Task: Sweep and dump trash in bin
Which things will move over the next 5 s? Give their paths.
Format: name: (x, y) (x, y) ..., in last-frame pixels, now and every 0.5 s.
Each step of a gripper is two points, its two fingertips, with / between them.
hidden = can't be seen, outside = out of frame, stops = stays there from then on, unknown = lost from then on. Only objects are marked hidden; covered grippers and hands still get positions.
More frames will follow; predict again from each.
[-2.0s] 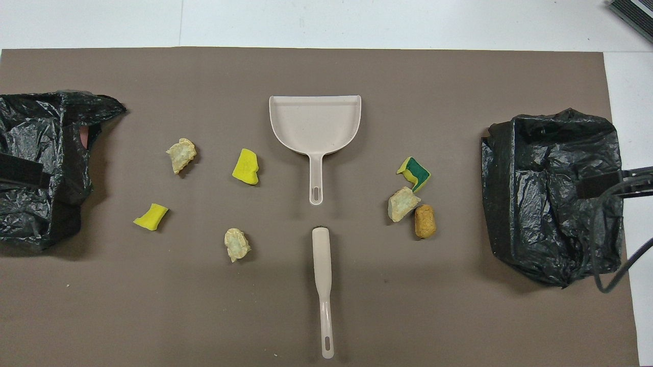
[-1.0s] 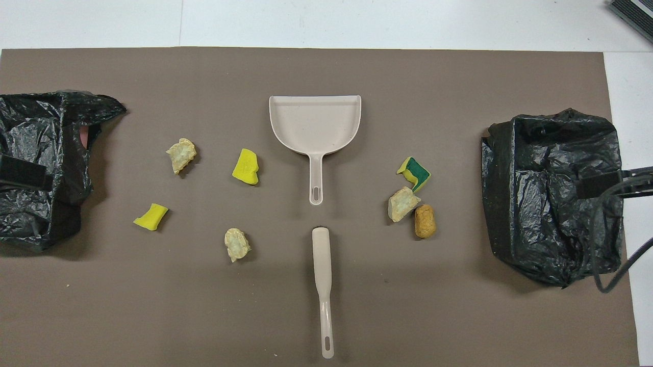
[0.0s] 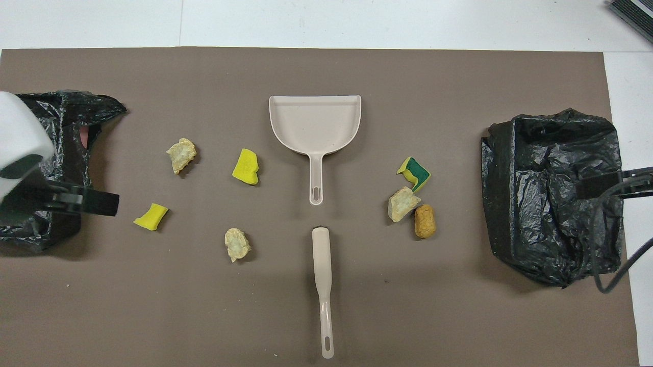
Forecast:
beige hand brush: (323, 286) (323, 286) (323, 286) (323, 286) (323, 286) (317, 284) (299, 276) (270, 235) (241, 206) (199, 193) (163, 185)
larger yellow sponge piece: (246, 167) (246, 167) (246, 167) (246, 167) (246, 167) (246, 167) (246, 167) (246, 167) hidden hidden (191, 157)
robot's left gripper: (113, 204)/(49, 196) (229, 241)/(174, 233) (299, 278)/(253, 272) (338, 319)/(298, 312) (339, 322)/(303, 316) (326, 320)/(316, 318) (300, 307)/(289, 305) (267, 260)/(256, 259) (247, 232)/(237, 232) (192, 222)/(181, 222) (160, 220)/(149, 219)
robot's right gripper: (641, 187)/(582, 191) (640, 189)/(582, 193) (640, 190)/(582, 194) (640, 190)/(582, 194) (640, 191)/(581, 195) (640, 191)/(581, 195) (640, 191)/(582, 195) (589, 184)/(534, 188) (466, 176)/(418, 174) (415, 182)/(371, 180) (358, 173)/(318, 172)

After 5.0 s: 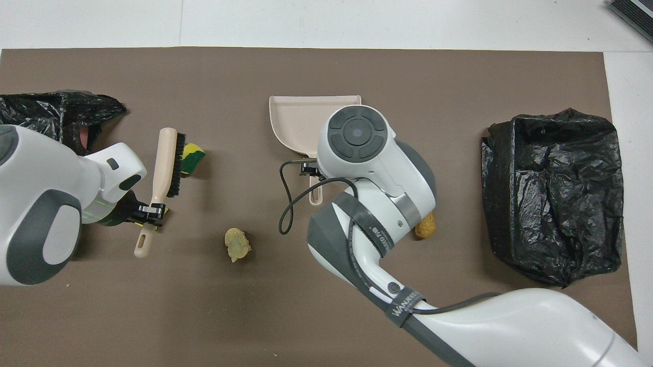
beige dustpan: (315, 131) (315, 131) (315, 131) (313, 127) (316, 136) (333, 200) (321, 238) (310, 255) stops
beige hand brush: (161, 185) (125, 166) (120, 160) (121, 160) (124, 160) (136, 164) (159, 172) (188, 180) (202, 193) (254, 243) (222, 256)
orange-striped pastry piece: hidden (172, 154) (172, 154) (172, 154) (172, 154) (172, 154) (186, 158) (213, 167) (227, 180) (290, 227) (296, 247)
larger yellow sponge piece: (191, 157) (209, 169) (209, 169) (209, 169) (209, 169) (209, 169) (216, 172) (230, 177) (242, 188) (310, 236) (319, 247)
robot's left gripper: (157, 219)/(146, 219) (124, 202)/(112, 201) (118, 192)/(106, 192) (118, 191)/(106, 191) (119, 192)/(108, 191) (131, 195)/(120, 194) (152, 199)/(142, 198) (178, 211)/(169, 208) (203, 237)/(194, 232) (247, 287)/(238, 281) (214, 294)/(203, 291)
robot's right gripper: (355, 172)/(315, 171) (336, 167)/(298, 167) (334, 174)/(307, 175) (328, 173)/(316, 175) (363, 166)/(353, 175) (400, 213)/(396, 227) (377, 248)/(374, 261) (369, 260)/(366, 274) (366, 267)/(362, 280) stops

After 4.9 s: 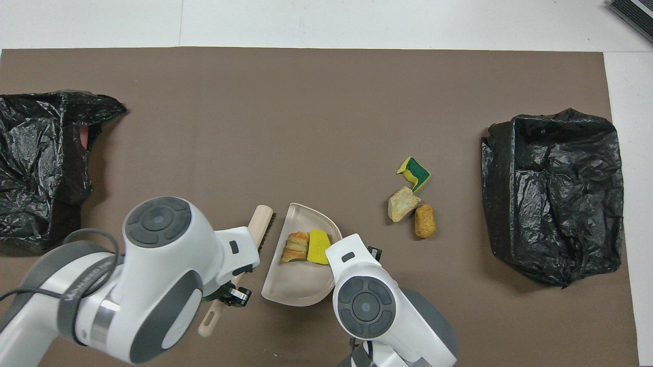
beige dustpan: (308, 257) (308, 257) (308, 257) (308, 257) (308, 257) (308, 257) (308, 257) (308, 257) (309, 256) (322, 248) (334, 241)
beige hand brush: (242, 263) (147, 230) (114, 228) (159, 239) (219, 253) (250, 265) (269, 272) (264, 277) (253, 282) (239, 274) (227, 267)
orange-striped pastry piece: (296, 247) (296, 247) (296, 247) (296, 247) (296, 247) (298, 247) (305, 250) (305, 255) (303, 257) (314, 248) (325, 240)
larger yellow sponge piece: (319, 247) (319, 247) (319, 247) (319, 247) (319, 247) (322, 245) (325, 244) (323, 247) (322, 247) (334, 238) (345, 230)
smaller yellow sponge piece: hidden (151, 217) (151, 217) (191, 217) (239, 217) (269, 226) (289, 232) (290, 237) (281, 235) (285, 226) (290, 219)
pale oval pastry piece: hidden (237, 245) (237, 245) (242, 245) (249, 246) (267, 254) hidden (283, 277) (285, 275) (295, 265) (304, 257)
robot's left gripper: (228, 298)/(216, 294) (137, 262)/(124, 262) (111, 259)/(98, 261) (148, 269)/(135, 271) (222, 282)/(211, 283) (262, 299)/(250, 298) (281, 306)/(270, 305) (256, 316)/(244, 315) (254, 316)/(241, 315) (235, 306)/(222, 307) (239, 293)/(226, 294)
robot's right gripper: (367, 270)/(363, 283) (367, 270)/(363, 283) (367, 270)/(363, 283) (367, 270)/(363, 283) (367, 270)/(363, 283) (367, 270)/(363, 283) (367, 270)/(363, 283) (367, 270)/(363, 283) (368, 269)/(364, 282) (387, 255)/(383, 268) (397, 257)/(395, 271)

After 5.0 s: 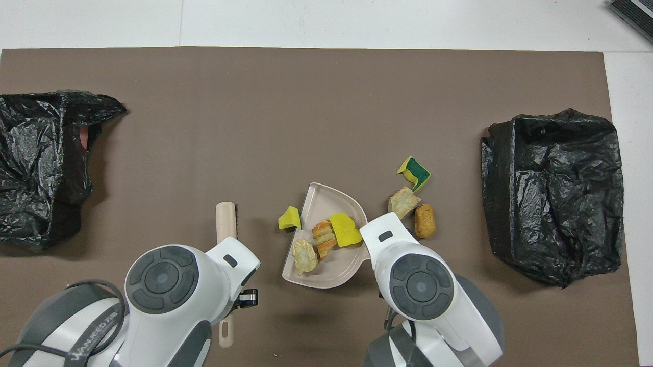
beige dustpan: (334, 240) (338, 255) (333, 255) (333, 255) (357, 233) (435, 200) (532, 182) (587, 198) (609, 214) (615, 221) (631, 230)
beige hand brush: (227, 267) (239, 258) (289, 267) (281, 263) (270, 279) (275, 296) (292, 313) (298, 320) stops
orange-striped pastry piece: (324, 239) (330, 256) (326, 257) (325, 257) (347, 235) (421, 203) (517, 186) (569, 200) (576, 214) (558, 228) (559, 230)
larger yellow sponge piece: (345, 229) (349, 245) (345, 248) (345, 248) (369, 226) (446, 192) (543, 174) (596, 184) (603, 195) (582, 200) (592, 208)
smaller yellow sponge piece: (290, 218) (296, 234) (315, 233) (312, 230) (334, 208) (411, 171) (509, 150) (557, 166) (558, 184) (543, 195) (546, 200)
pale oval pastry piece: (304, 256) (311, 274) (311, 273) (305, 273) (324, 250) (398, 216) (496, 199) (535, 215) (533, 225) stops
robot's left gripper: (238, 295)/(225, 296) (256, 293)/(245, 291) (288, 302)/(277, 299) (284, 295)/(273, 294) (271, 304)/(259, 306) (278, 331)/(266, 332) (308, 356)/(296, 358) (308, 355)/(295, 357) (316, 344)/(279, 343) (258, 260)/(215, 257) (174, 181)/(127, 177)
robot's right gripper: (396, 257)/(394, 271) (397, 262)/(394, 276) (391, 267)/(388, 280) (391, 267)/(388, 280) (401, 251)/(397, 264) (501, 212)/(497, 227) (646, 202)/(641, 217) outside outside outside outside

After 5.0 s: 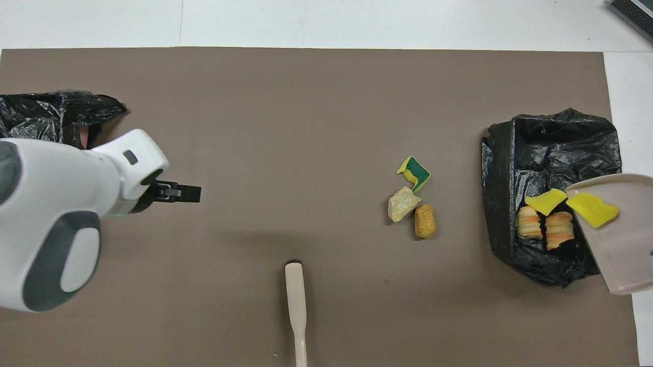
beige dustpan: (633, 230) (637, 235) (630, 247) (624, 253) (472, 196) (359, 155) (302, 136) (291, 136) stops
larger yellow sponge piece: (593, 209) (573, 220) hidden hidden hidden (582, 212) stops
robot's left gripper: (167, 179)/(120, 174) (82, 172)/(23, 162) (64, 166)/(3, 155) (54, 169)/outside (54, 169)/outside (54, 169)/outside (54, 169)/outside (54, 169)/outside (54, 169)/outside (60, 171)/outside (140, 172)/(84, 156)
robot's right gripper: outside outside outside outside (525, 239)/(511, 251) (385, 214)/(371, 219) (311, 184)/(297, 185) (301, 183)/(289, 183) (311, 181)/(281, 183) (328, 222)/(282, 228) (326, 307)/(282, 317)

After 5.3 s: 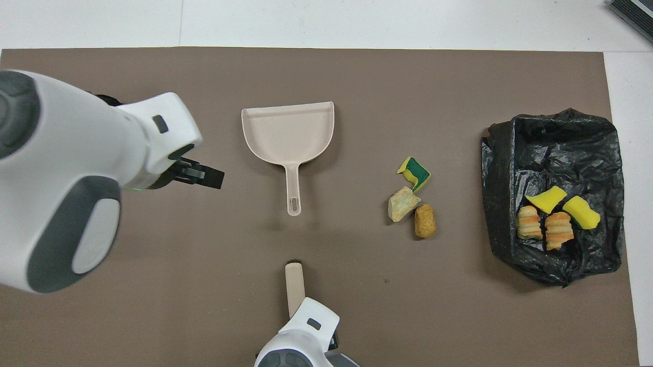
beige dustpan: (289, 140) (289, 140) (289, 140) (289, 140) (291, 138) (298, 137) (308, 153) (317, 183) (323, 204) (323, 210) (321, 211)
beige hand brush: (298, 320) (298, 320) (298, 320) (298, 321) (315, 315) (370, 287) (431, 227) (437, 202) (412, 211) (377, 224) (353, 232)
green and yellow sponge piece: (413, 172) (413, 172) (413, 172) (413, 172) (413, 172) (413, 172) (413, 172) (412, 171) (393, 178) (356, 193) (331, 204)
pale angular pastry chunk: (403, 204) (403, 204) (403, 204) (403, 204) (403, 204) (403, 204) (403, 204) (403, 204) (386, 209) (348, 216) (320, 220)
robot's left gripper: (212, 176)/(162, 163) (280, 183)/(237, 180) (305, 181)/(267, 181) (310, 182)/(273, 183) (298, 182)/(286, 182) (288, 182)/(276, 179) (269, 188)/(261, 177) (266, 209)/(262, 196) (273, 229)/(270, 216) stops
robot's right gripper: (320, 335)/(279, 347) (325, 344)/(286, 356) (321, 345)/(289, 355) (310, 348)/(299, 351) (327, 345)/(315, 349) (382, 329)/(370, 333) (449, 253)/(437, 256) (453, 223)/(442, 226) (418, 239)/(408, 241) (361, 266)/(351, 267) (396, 263)/(384, 264)

